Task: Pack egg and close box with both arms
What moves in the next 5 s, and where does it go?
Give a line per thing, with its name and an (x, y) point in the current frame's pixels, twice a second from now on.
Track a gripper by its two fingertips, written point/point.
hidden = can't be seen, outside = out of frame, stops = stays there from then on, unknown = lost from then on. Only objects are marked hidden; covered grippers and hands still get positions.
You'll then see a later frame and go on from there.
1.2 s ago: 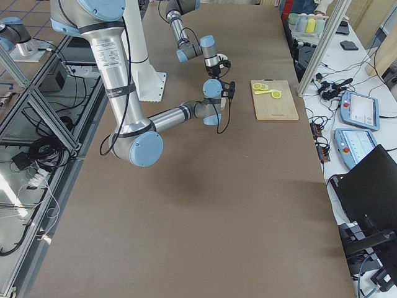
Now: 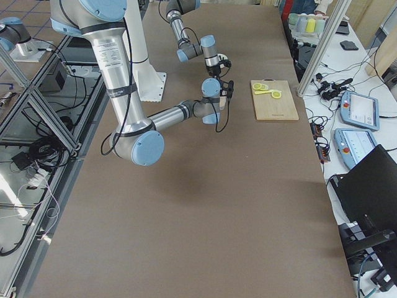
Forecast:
robot's left gripper: (218, 95)/(218, 95) (218, 95)/(218, 95) (218, 95)/(218, 95) (219, 94)/(219, 94) (220, 93)/(220, 93) (220, 92)/(220, 92) (221, 89)/(221, 89) (223, 81)/(223, 81) (223, 79)/(223, 79) (228, 75)/(228, 75) (239, 55)/(244, 56)
robot's right gripper: (215, 88)/(214, 89) (214, 87)/(214, 89) (214, 86)/(214, 88) (214, 85)/(214, 87) (213, 85)/(213, 88) (213, 85)/(212, 88) (212, 84)/(212, 87) (212, 80)/(211, 83) (212, 69)/(210, 83) (212, 66)/(209, 81) (208, 62)/(205, 77)

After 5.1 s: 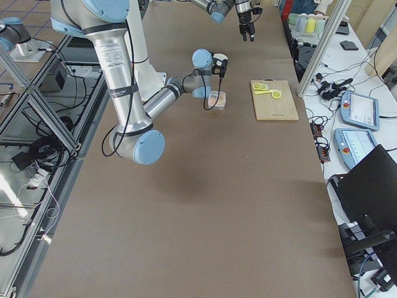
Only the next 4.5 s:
robot's left gripper: (242, 47)/(248, 48) (243, 19)/(247, 20) (234, 5)/(236, 9) (225, 3)/(224, 7) outside/(222, 5) outside outside stops
robot's right gripper: (209, 62)/(206, 78) (222, 91)/(220, 107) (223, 145)/(228, 160) (216, 174)/(224, 191) (211, 191)/(216, 213) (210, 195)/(213, 218) (211, 194)/(213, 217) (211, 192)/(214, 216) stops

